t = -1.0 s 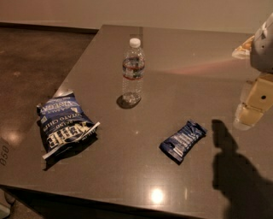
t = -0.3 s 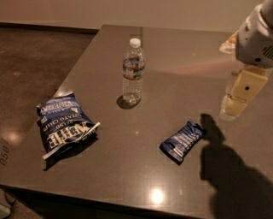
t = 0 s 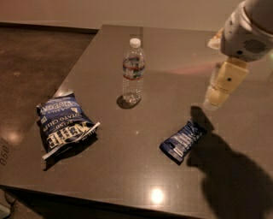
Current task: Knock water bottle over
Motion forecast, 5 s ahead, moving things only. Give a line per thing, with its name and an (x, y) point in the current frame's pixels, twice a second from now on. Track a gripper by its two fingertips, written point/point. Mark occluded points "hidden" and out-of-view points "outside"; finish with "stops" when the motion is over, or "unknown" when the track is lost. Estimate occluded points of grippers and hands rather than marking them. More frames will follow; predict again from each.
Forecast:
clear plastic water bottle: (133, 73) (133, 73) (133, 73) (133, 73) (133, 73) (133, 73) (133, 73) (133, 72) (132, 70) (136, 65) (148, 61)
robot gripper with yellow fingers: (209, 106)/(209, 45) (186, 97)/(197, 45) (171, 91)/(186, 43) (159, 86)/(175, 42) (147, 82)/(164, 40) (140, 81)/(155, 42) (132, 80)/(146, 43) (127, 78)/(137, 49) (125, 72)/(130, 63) (129, 68)/(134, 60) (141, 66)/(144, 58)

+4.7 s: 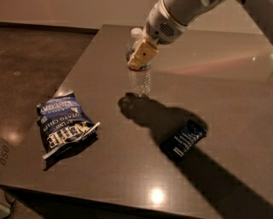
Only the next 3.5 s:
clear plastic water bottle: (139, 63) (153, 60) (164, 62) (171, 67) (175, 73) (174, 78) (176, 83) (178, 87)
robot gripper with yellow fingers: (132, 67)/(136, 59) (145, 66)/(148, 57) (155, 68)/(157, 59) (162, 73)/(163, 63) (166, 79)/(167, 68) (165, 84)/(166, 73) (165, 94)/(165, 70) (165, 103)/(164, 65)

